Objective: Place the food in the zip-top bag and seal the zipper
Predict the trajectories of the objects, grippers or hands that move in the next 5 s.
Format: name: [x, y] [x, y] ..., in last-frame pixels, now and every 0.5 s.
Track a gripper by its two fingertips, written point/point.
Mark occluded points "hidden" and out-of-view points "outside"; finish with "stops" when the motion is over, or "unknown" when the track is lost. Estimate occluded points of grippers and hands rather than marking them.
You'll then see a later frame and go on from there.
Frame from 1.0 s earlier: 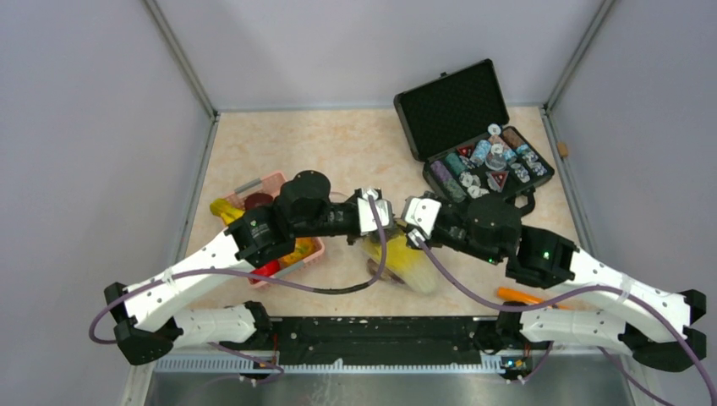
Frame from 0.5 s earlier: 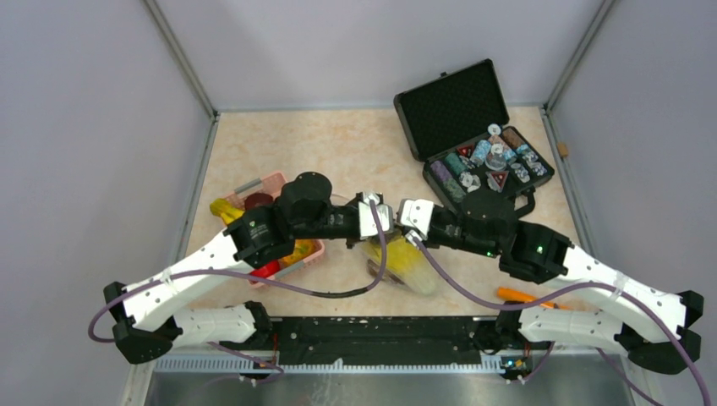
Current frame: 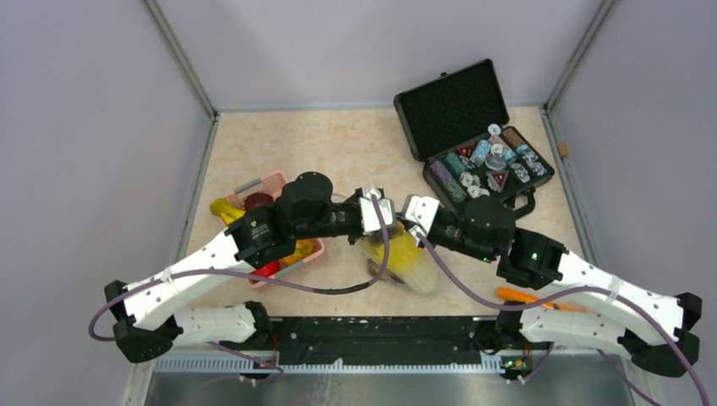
robot's left gripper: [396, 217]/[396, 217] [392, 213]/[392, 213] [383, 211]/[383, 211] [373, 208]/[373, 208] [377, 215]/[377, 215] [378, 219]/[378, 219] [380, 220]/[380, 220] [371, 216]/[371, 216] [358, 208]/[358, 208] [342, 203]/[342, 203] [337, 198]/[341, 206]
robot's right gripper: [395, 214]/[395, 214] [400, 208]/[400, 208] [403, 208]/[403, 208] [397, 220]/[404, 206] [387, 231]/[401, 195] [380, 227]/[383, 215] [383, 221]/[383, 221] [397, 221]/[397, 221] [405, 220]/[405, 220] stops

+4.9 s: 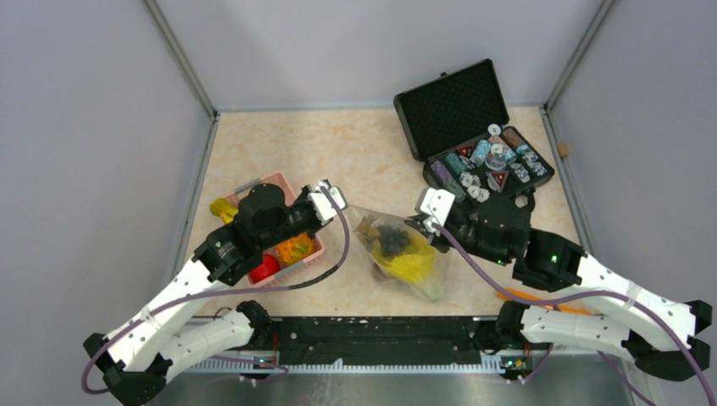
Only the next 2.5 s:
clear zip-top bag of food: [401, 249] [395, 243] [374, 231] [408, 239] [442, 252] [449, 244]
robot's left gripper: [340, 202]/[340, 202] [313, 180]/[340, 211] [261, 174]/[299, 186] [279, 173]/[316, 184] [284, 183]/[319, 183] [282, 191]/[318, 186]
robot's right gripper: [406, 219]/[406, 219] [401, 215]/[401, 215] [376, 202]/[376, 202] [426, 198]/[427, 197] [439, 190]/[470, 179] [484, 178]/[514, 186]

